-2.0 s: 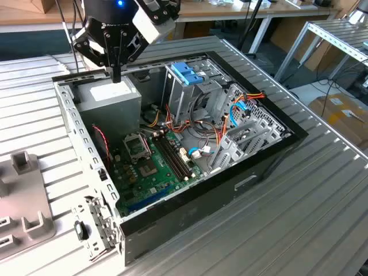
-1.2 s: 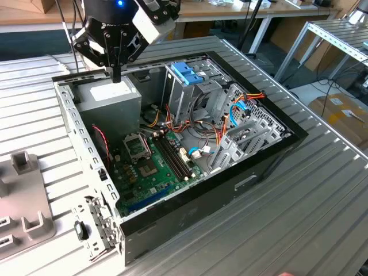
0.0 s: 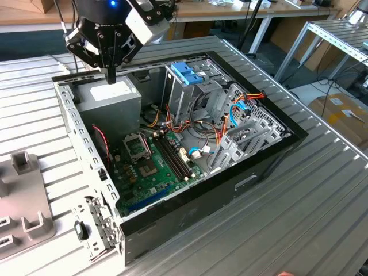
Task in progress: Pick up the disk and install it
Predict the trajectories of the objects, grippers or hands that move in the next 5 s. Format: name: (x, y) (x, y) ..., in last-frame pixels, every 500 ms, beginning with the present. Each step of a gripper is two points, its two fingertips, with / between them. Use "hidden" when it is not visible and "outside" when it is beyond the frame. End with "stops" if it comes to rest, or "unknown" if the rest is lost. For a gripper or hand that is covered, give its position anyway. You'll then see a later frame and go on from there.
gripper: (113, 84)/(112, 84) (110, 84)/(109, 84) (107, 85)/(106, 85) (103, 86)/(103, 86) (99, 87)/(98, 87) (95, 87)/(94, 88) (93, 88)/(93, 88) (93, 88)/(92, 88) (88, 89)/(88, 89) (84, 90)/(83, 90) (79, 91)/(79, 91)

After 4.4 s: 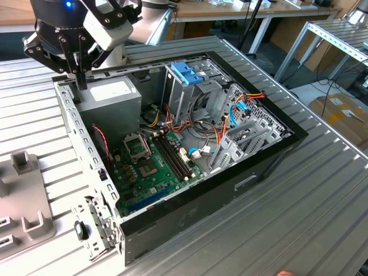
gripper: (84, 90)/(84, 90) (81, 91)/(80, 91) (76, 92)/(75, 92) (71, 93)/(71, 93) (68, 93)/(68, 94) (64, 94)/(64, 94) (59, 96)/(58, 96) (50, 98)/(50, 98) (43, 99)/(42, 100) stops

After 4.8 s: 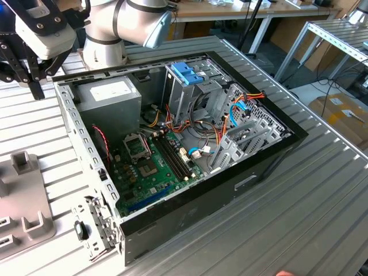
gripper: (42, 100)/(42, 100) (41, 100)/(41, 100) (37, 101)/(37, 101) (27, 103)/(27, 103) (18, 106)/(18, 106) (9, 108)/(9, 108) (8, 108)/(7, 108) (8, 108)/(7, 108) (7, 106)/(7, 106) (6, 104)/(6, 104) (5, 103)/(5, 103)

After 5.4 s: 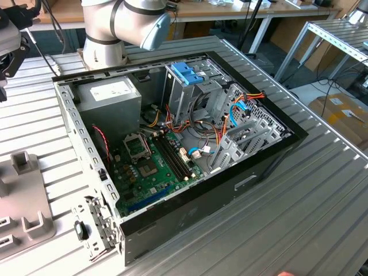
gripper: (4, 103)/(4, 103) outside outside outside outside outside outside outside outside outside outside

